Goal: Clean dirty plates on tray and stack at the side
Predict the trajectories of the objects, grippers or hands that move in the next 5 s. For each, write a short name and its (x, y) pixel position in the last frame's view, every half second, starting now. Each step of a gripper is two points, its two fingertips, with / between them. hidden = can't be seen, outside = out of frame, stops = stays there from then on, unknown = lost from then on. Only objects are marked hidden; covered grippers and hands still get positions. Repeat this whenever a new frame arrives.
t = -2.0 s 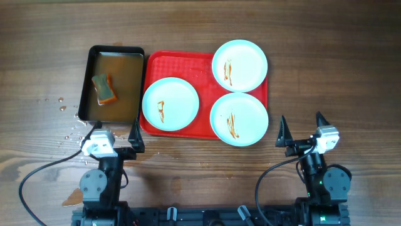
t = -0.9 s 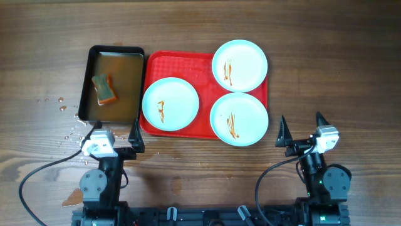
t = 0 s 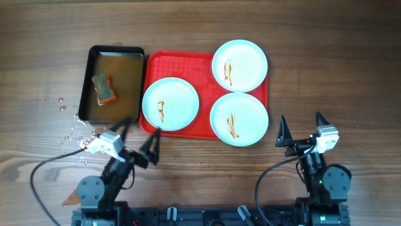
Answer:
orange and green sponge: (104, 89) (104, 89) (104, 89) (104, 89) (104, 89) (104, 89) (104, 89) (106, 89) (108, 89) (110, 89) (114, 63)
robot's left gripper: (129, 117)/(157, 128) (156, 130)/(170, 158) (104, 118)/(135, 112) (93, 125)/(124, 107) (90, 77)/(117, 60) (95, 78)/(115, 65) (99, 87)/(118, 78) (98, 90)/(112, 85) (101, 89)/(112, 84) (113, 87)/(113, 87) (109, 53)/(109, 53)

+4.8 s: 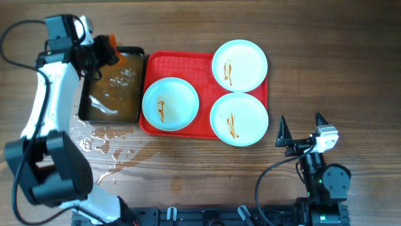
orange and green sponge: (113, 51) (116, 81) (118, 90) (117, 89) (117, 91) (117, 94) (117, 96) (122, 94) (119, 93) stops
robot's left gripper: (113, 51)/(113, 50) (117, 83)/(117, 83) (109, 88)/(122, 80) (114, 85)/(119, 82) (109, 73)/(109, 73) (107, 68)/(107, 68) (109, 96)/(124, 88) (124, 98)/(126, 97) (110, 92)/(130, 82) (112, 83)/(128, 76) (112, 83)/(126, 76)

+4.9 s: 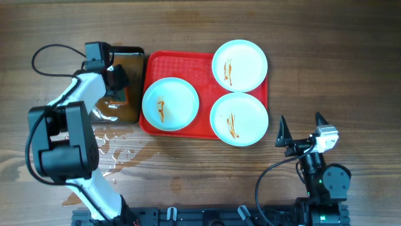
orange and green sponge: (118, 91) (119, 93) (120, 92) (122, 90) (124, 88) (121, 80) (118, 73) (112, 74) (105, 74) (101, 74) (101, 74)
robot's left gripper: (117, 81)/(122, 79) (116, 101)/(130, 93) (115, 97)/(131, 90) (116, 89)/(130, 83) (125, 84)/(125, 84) (107, 61)/(107, 61) (118, 70)/(118, 70) (114, 73)/(114, 72) (115, 72)/(115, 71) (104, 74)/(104, 74) (105, 75)/(105, 75)

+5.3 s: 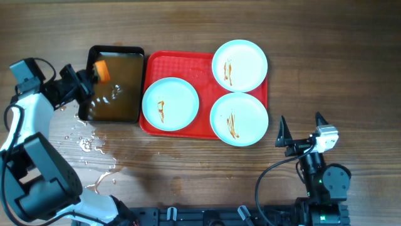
orange and green sponge: (101, 72) (107, 74) (113, 76) (117, 75) (110, 63) (102, 51) (109, 54) (119, 60) (179, 93) (187, 101) (183, 103)
robot's left gripper: (105, 73)/(105, 73) (111, 68)/(111, 68) (115, 61)/(115, 61) (112, 57)/(112, 57) (118, 72)/(118, 72) (89, 35)/(89, 35) (93, 44)/(93, 44) (118, 60)/(118, 60) (189, 88)/(189, 88) (185, 99)/(186, 99) (165, 87)/(193, 82)

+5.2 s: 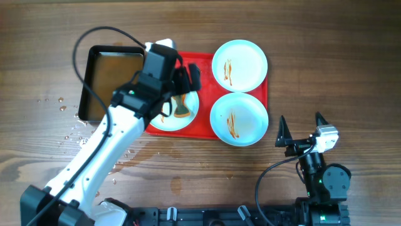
robot's left gripper: (167, 76)/(197, 72) (204, 102)/(233, 105) (194, 106)/(225, 106) (165, 107)/(192, 92) (156, 111)/(183, 95) (148, 119)/(175, 103) (142, 120)/(170, 104) (141, 123)/(169, 107) (141, 123)/(169, 107) (160, 111)/(175, 102) (180, 106)/(187, 102)
robot's right gripper: (282, 116)/(315, 113) (283, 114)/(291, 117) (294, 106)/(289, 105) (255, 67)/(277, 81) (231, 82)/(259, 85) (211, 83)/(226, 85) (194, 91)/(211, 90) (192, 97)/(205, 95) (195, 98)/(202, 97) (198, 98)/(199, 98) (198, 98)/(199, 98)

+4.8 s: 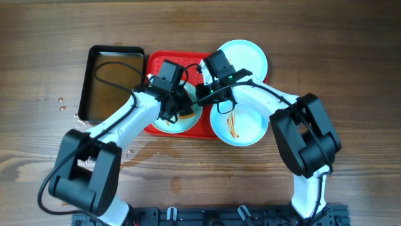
orange and green sponge: (184, 106) (185, 105) (175, 108) (176, 108) (174, 110) (169, 108) (171, 108) (160, 112) (173, 100) (178, 104) (160, 109)
robot's left gripper: (176, 107)/(188, 100) (184, 105)/(185, 104) (170, 107)/(170, 107) (162, 104)/(162, 104) (176, 110)/(176, 110) (156, 110)/(156, 110) (177, 103)/(177, 103) (151, 112)/(151, 112) (174, 97)/(174, 97) (175, 102)/(175, 102) (146, 109)/(146, 109)

